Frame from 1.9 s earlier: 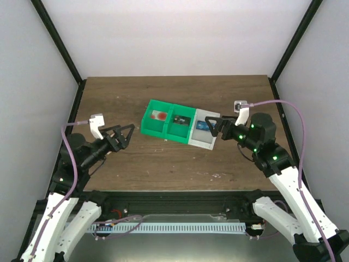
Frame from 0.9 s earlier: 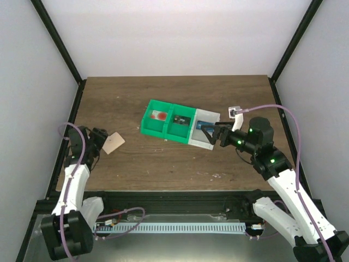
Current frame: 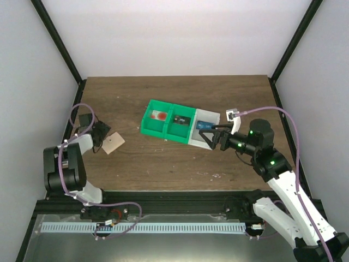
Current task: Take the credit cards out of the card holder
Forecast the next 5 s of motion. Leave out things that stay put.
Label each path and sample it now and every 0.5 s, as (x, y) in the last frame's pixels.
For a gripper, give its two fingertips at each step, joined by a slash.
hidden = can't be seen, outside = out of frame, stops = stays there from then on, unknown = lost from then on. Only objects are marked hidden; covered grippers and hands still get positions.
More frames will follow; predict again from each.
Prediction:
beige card holder: (113, 143) (117, 147) (125, 153) (128, 153) (141, 153) (143, 153) (152, 155) (159, 158) stops
robot's left gripper: (99, 137)/(106, 126) (112, 138)/(119, 129) (114, 142)/(121, 133) (115, 149)/(125, 140) (134, 158)/(142, 152) (126, 151)/(132, 146) (140, 150)/(146, 147) (150, 158)/(153, 155) (151, 158)/(154, 156) (146, 148)/(152, 146) (156, 155)/(162, 154)
robot's right gripper: (200, 132)/(212, 127) (200, 132)/(212, 127) (198, 134)/(210, 132) (197, 137)/(207, 136) (197, 139)/(206, 139) (183, 152)/(189, 152) (170, 157)/(175, 157) (167, 156)/(172, 156) (164, 158)/(167, 158) stops

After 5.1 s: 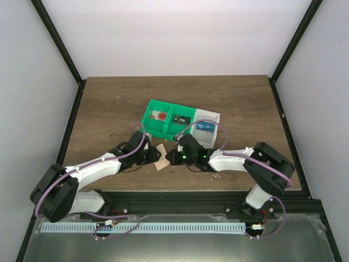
robot's left gripper: (155, 156)/(161, 155) (156, 158)/(161, 156) (157, 157)/(158, 156) (154, 157)/(154, 157) (151, 158)/(151, 158) (150, 159)/(150, 159) (150, 160)/(150, 160) (150, 160)/(150, 160) stops
robot's right gripper: (166, 157)/(166, 157) (166, 157)/(167, 157) (167, 157)/(167, 157) (167, 157)/(168, 157) (165, 155)/(173, 153) (155, 162)/(171, 156) (155, 163)/(173, 156) (155, 163)/(173, 156) (157, 160)/(174, 152) stops

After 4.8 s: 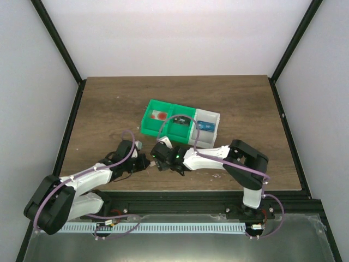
robot's left gripper: (150, 163)/(150, 163) (150, 163)/(150, 163) (150, 164)/(150, 164) (149, 165)/(149, 165) (149, 165)/(149, 165) (147, 161)/(147, 161) (143, 158)/(147, 157) (149, 153)/(154, 151) (147, 159)/(152, 157) (146, 162)/(150, 160) (145, 161)/(147, 160)
robot's right gripper: (159, 160)/(174, 153) (160, 160)/(174, 153) (161, 157)/(175, 150) (165, 155)/(178, 149) (167, 154)/(174, 150) (183, 156)/(187, 155) (179, 149)/(188, 147) (162, 153)/(177, 148) (155, 162)/(173, 155) (158, 162)/(173, 155) (161, 156)/(177, 150)

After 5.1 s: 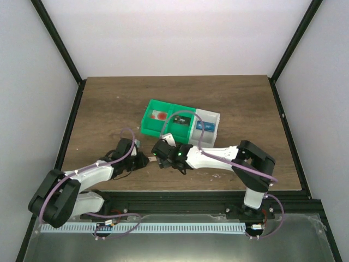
robot's left gripper: (146, 161)/(149, 160) (150, 163)/(154, 161) (152, 161)/(156, 159) (152, 159)/(152, 159) (153, 161)/(153, 161) (153, 162)/(153, 162) (153, 163)/(153, 163) (152, 162)/(152, 162) (155, 162)/(155, 162) stops
robot's right gripper: (161, 157)/(177, 151) (160, 159)/(176, 153) (160, 162)/(177, 154) (163, 158)/(179, 152) (166, 156)/(179, 150) (167, 155)/(178, 150) (167, 154)/(171, 152) (171, 156)/(171, 156) (169, 164)/(169, 164) (163, 167)/(177, 161) (166, 163)/(179, 157)

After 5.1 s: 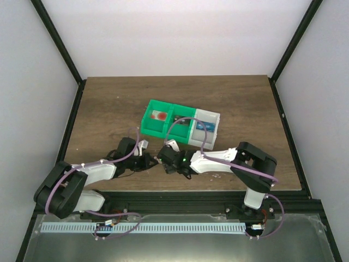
robot's right gripper: (166, 162)/(179, 157) (169, 160)/(181, 155) (167, 161)/(179, 156) (164, 163)/(177, 157) (167, 162)/(178, 156) (168, 160)/(177, 155) (169, 158)/(176, 154) (170, 157)/(175, 155) (170, 159)/(171, 158) (173, 157)/(173, 157) (188, 156)/(191, 155)

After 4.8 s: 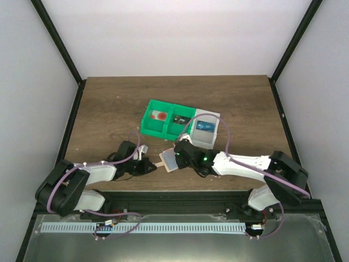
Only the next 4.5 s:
beige card holder: (174, 159) (180, 161) stops
robot's left gripper: (156, 168)/(156, 168) (157, 169)/(157, 169) (158, 168)/(158, 168) (159, 167)/(159, 167) (160, 166)/(160, 166) (160, 165)/(160, 165) (160, 165)/(160, 165) (160, 166)/(160, 166) (159, 166)/(159, 166) (157, 151)/(160, 149)
robot's right gripper: (180, 154)/(180, 154) (193, 160)/(200, 159) (194, 163)/(202, 162) (190, 160)/(200, 157) (183, 156)/(193, 153) (175, 153)/(181, 151) (170, 163)/(183, 157) (171, 164)/(181, 159) (173, 163)/(180, 159) (174, 163)/(180, 161)

